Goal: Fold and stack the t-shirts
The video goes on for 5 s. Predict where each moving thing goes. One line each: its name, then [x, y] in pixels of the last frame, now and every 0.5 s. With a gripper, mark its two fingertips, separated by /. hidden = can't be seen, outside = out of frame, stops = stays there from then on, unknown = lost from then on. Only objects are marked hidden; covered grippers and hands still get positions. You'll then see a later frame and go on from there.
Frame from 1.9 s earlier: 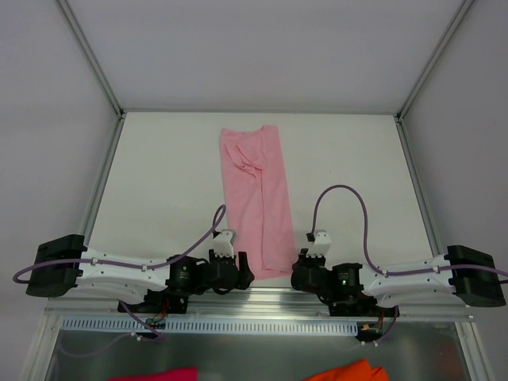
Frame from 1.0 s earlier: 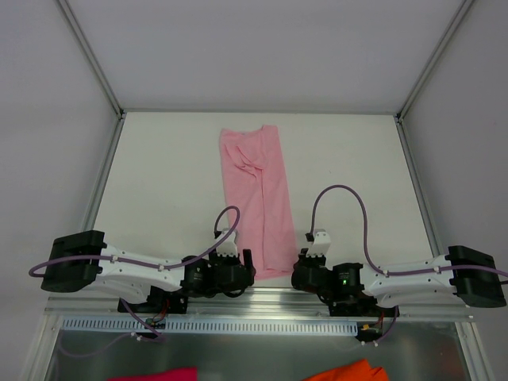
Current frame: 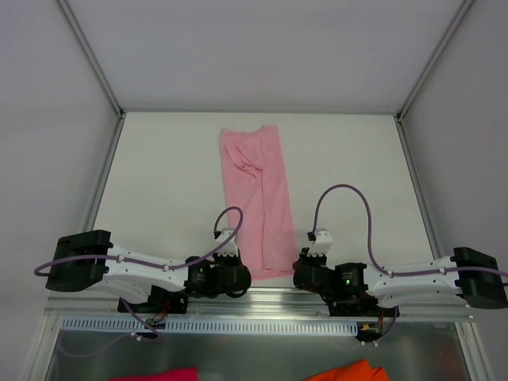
pink t-shirt: [257, 200] [257, 197] [256, 192] [255, 188] [254, 183] [253, 180] [253, 177] stops
robot's left gripper: [243, 267]/[244, 267] [243, 261]/[244, 261] [234, 251]/[235, 251] [231, 231]/[232, 231] [234, 220]/[235, 220] [229, 198]/[230, 198] [231, 188]/[232, 188] [222, 176]/[231, 174] [217, 178]/[243, 173] [221, 186]/[248, 182] [220, 198]/[245, 195]
robot's right gripper: [294, 264]/[295, 264] [294, 261]/[294, 261] [288, 242]/[288, 242] [290, 233]/[290, 233] [278, 214]/[279, 214] [282, 198]/[282, 198] [275, 183]/[276, 183] [275, 173]/[275, 173] [274, 173]/[297, 169] [282, 184]/[288, 182] [287, 194]/[293, 192]

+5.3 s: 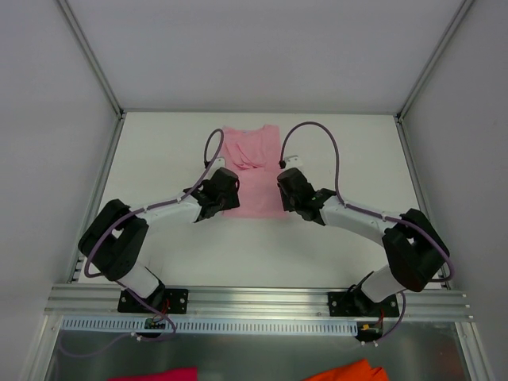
robot's left gripper: [223, 201]/[236, 199] [221, 203]/[235, 201] [229, 201]/[229, 201] [226, 207]/[226, 206] [213, 216]/[236, 211] [229, 193]/[230, 193] [232, 202]/[232, 202] [232, 212]/[233, 212] [232, 211]/[233, 211] [224, 214]/[226, 214] [209, 207]/[233, 203]
robot's right gripper: [286, 199]/[292, 198] [286, 200]/[292, 199] [287, 200]/[292, 198] [287, 201]/[292, 199] [286, 201]/[291, 199] [286, 200]/[286, 200] [284, 205]/[284, 205] [275, 196]/[275, 196] [275, 209]/[275, 209] [281, 209]/[281, 209] [289, 206]/[298, 205]

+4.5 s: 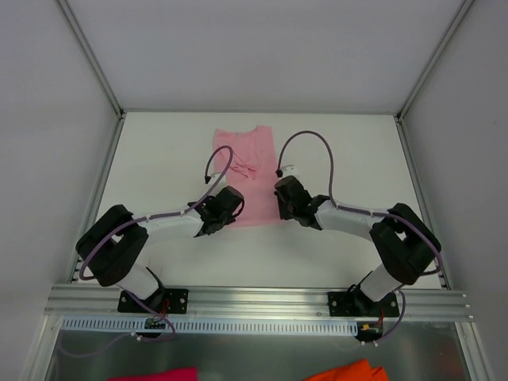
pink t-shirt: [248, 177] [248, 177] [248, 177] [248, 177] [248, 177] [248, 177] [247, 178] [248, 180] [255, 185] [259, 188] [259, 183]
robot's left gripper: [222, 214]/[227, 213] [209, 209]/[232, 204] [206, 228]/[228, 223] [209, 227]/[229, 222] [214, 223]/[233, 218] [216, 222]/[234, 217] [222, 221]/[229, 219] [224, 221]/[225, 221] [226, 223]/[227, 223] [230, 213]/[231, 213] [225, 206]/[226, 205]
robot's right gripper: [283, 209]/[283, 209] [289, 207]/[299, 206] [293, 222]/[306, 223] [282, 225]/[294, 227] [272, 219]/[283, 222] [272, 219]/[283, 221] [276, 220]/[279, 221] [277, 221]/[277, 221] [283, 231]/[283, 231] [289, 226]/[289, 226] [282, 208]/[282, 208]

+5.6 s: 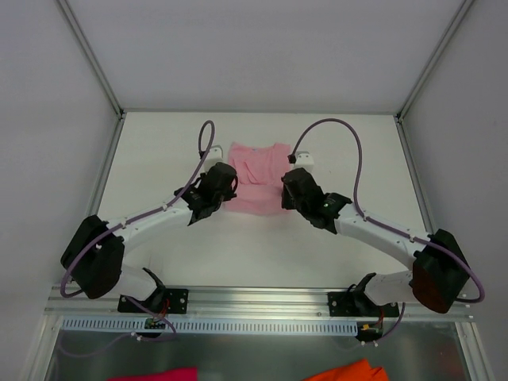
pink t-shirt: [259, 179] [259, 176] [261, 170] stops
robot's left gripper: [227, 186]/[227, 186] [231, 171]/[232, 171] [235, 153]/[235, 153] [220, 154]/[244, 149] [221, 154]/[245, 150] [243, 146]/[244, 146] [244, 151]/[244, 150] [240, 149]/[241, 149] [238, 143]/[239, 143] [235, 145]/[236, 145] [237, 152]/[237, 152]
robot's right gripper: [284, 194]/[284, 194] [287, 181]/[287, 181] [289, 157]/[289, 157] [278, 157]/[297, 157] [284, 159]/[284, 159] [284, 170]/[284, 170] [289, 181]/[289, 181] [295, 190]/[295, 190] [291, 198]/[291, 198] stops

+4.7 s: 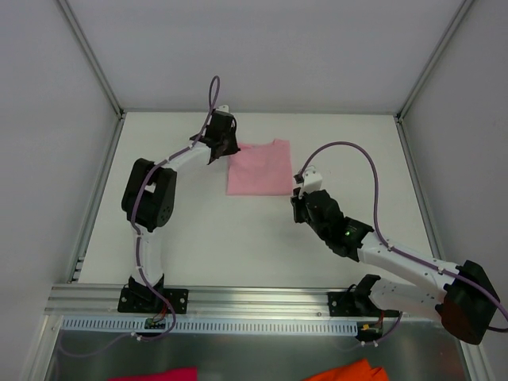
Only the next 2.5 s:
robot's left gripper: [235, 148]/[236, 148] [238, 151]/[239, 151] [236, 148]/[237, 148] [213, 141]/[238, 135] [213, 214]/[237, 214] [209, 214]/[233, 213]
robot's right gripper: [292, 200]/[292, 200] [297, 198]/[297, 198] [297, 200]/[297, 200] [287, 210]/[298, 205] [286, 207]/[313, 200] [292, 208]/[320, 203]

